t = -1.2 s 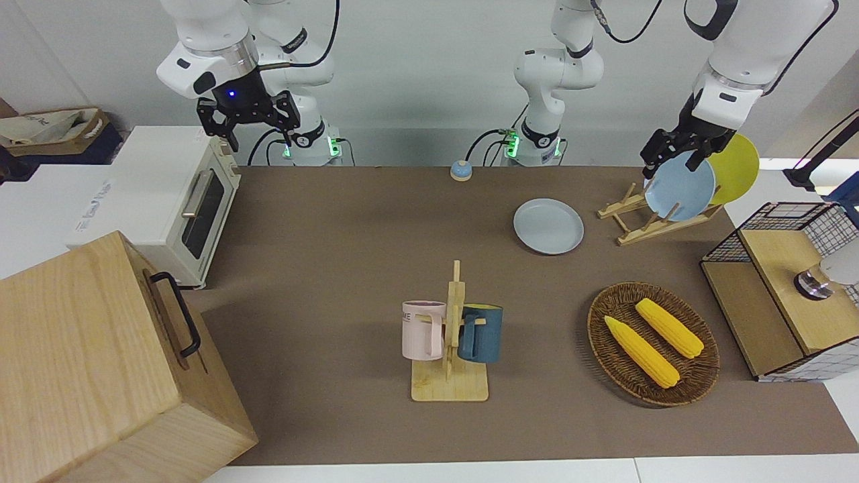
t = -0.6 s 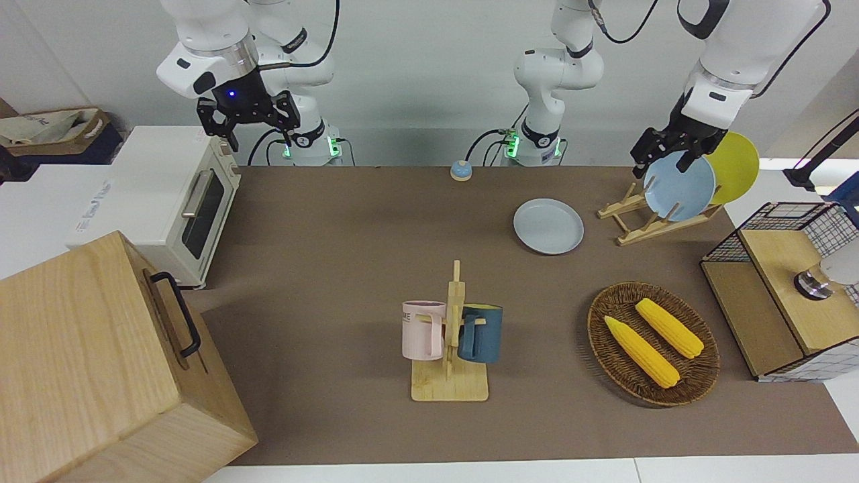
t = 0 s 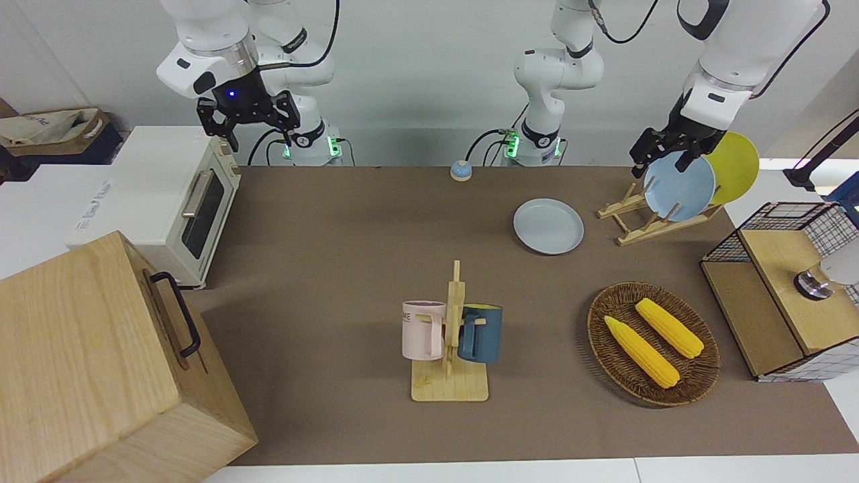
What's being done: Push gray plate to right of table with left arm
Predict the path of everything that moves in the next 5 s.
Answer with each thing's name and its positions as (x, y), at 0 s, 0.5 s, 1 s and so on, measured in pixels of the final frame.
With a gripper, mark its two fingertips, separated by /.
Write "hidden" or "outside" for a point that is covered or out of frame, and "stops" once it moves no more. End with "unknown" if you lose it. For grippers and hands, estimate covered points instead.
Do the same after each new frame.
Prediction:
gray plate: (548, 225) (548, 225) (548, 225) (548, 225) (548, 225) (548, 225) (548, 225) (548, 226) (549, 230) (548, 231) (530, 233)
right gripper: (636, 177)/(679, 170) (623, 182)/(664, 176) (611, 187)/(650, 182) (605, 193)/(643, 186) (599, 203)/(632, 198) (589, 213)/(621, 208) (578, 223)/(609, 217) (574, 233)/(584, 232) (577, 233)/(581, 232) (576, 233)/(581, 232) (557, 233)/(561, 232)

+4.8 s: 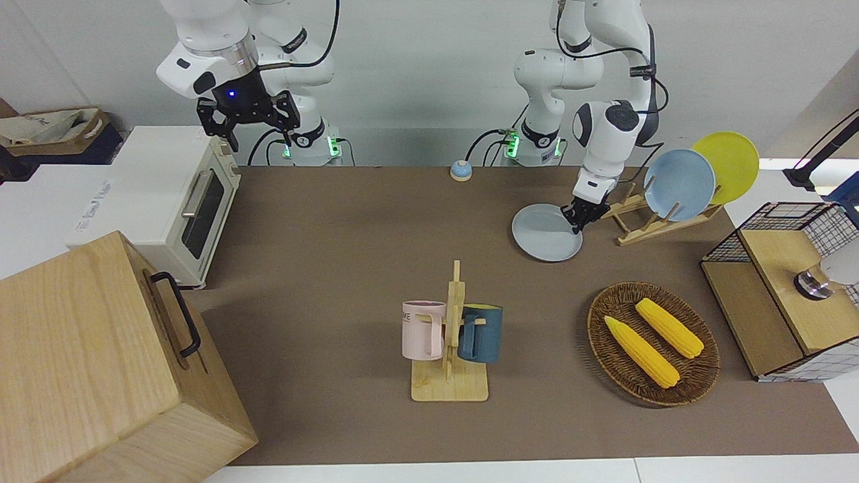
gray plate: (546, 232) (506, 235) (472, 235) (444, 236) (417, 237) (405, 237) stops
right gripper: (574, 233)/(578, 232) (532, 232)/(536, 231) (498, 228)/(503, 227) (471, 229)/(476, 227) (443, 230)/(449, 228) (429, 233)/(442, 227) (424, 236)/(454, 221) (433, 238)/(463, 221) (463, 238)/(498, 221) (500, 233)/(537, 217) (541, 223)/(580, 211)

